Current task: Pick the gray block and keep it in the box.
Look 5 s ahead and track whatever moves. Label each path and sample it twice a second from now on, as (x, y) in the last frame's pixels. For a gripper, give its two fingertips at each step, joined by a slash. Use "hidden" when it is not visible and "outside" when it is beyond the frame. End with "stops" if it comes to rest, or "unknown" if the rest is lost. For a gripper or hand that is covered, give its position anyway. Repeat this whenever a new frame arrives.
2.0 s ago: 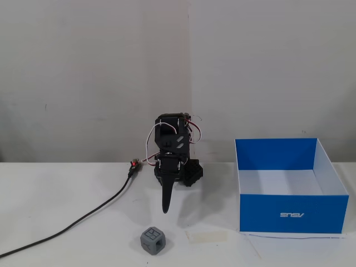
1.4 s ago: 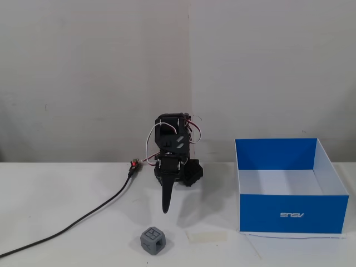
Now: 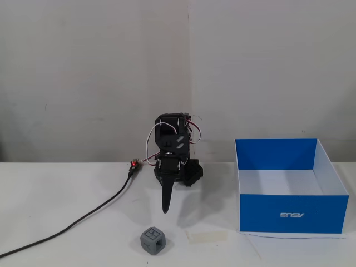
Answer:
gray block: (153, 240) (153, 240) (153, 240) (153, 240) (153, 240) (153, 240) (153, 240) (153, 240) (154, 241) (154, 242) (168, 231)
gripper: (167, 214)/(167, 214) (166, 213)/(166, 213) (164, 211)/(164, 211) (162, 207)/(162, 207) (157, 211)/(149, 214) (158, 222)/(145, 227) (164, 227)/(150, 235) (161, 235)/(146, 243) (159, 239)/(148, 245) (158, 240)/(149, 245) (163, 236)/(155, 242)

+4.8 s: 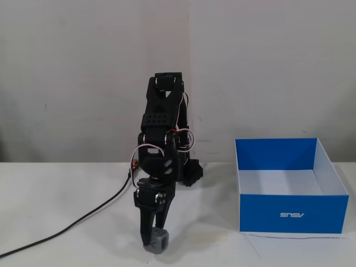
gray block: (156, 240) (185, 217) (239, 181) (282, 153) (281, 160) hidden hidden hidden hidden hidden hidden
gripper: (159, 239)/(150, 244) (184, 220)/(180, 224) (248, 174)/(255, 174) (276, 159)/(286, 157) (274, 164)/(285, 164) (269, 165)/(286, 165) (250, 170)/(256, 170) (200, 190)/(201, 190) (160, 207)/(160, 207) (153, 206)/(153, 206) (156, 212)/(156, 212)

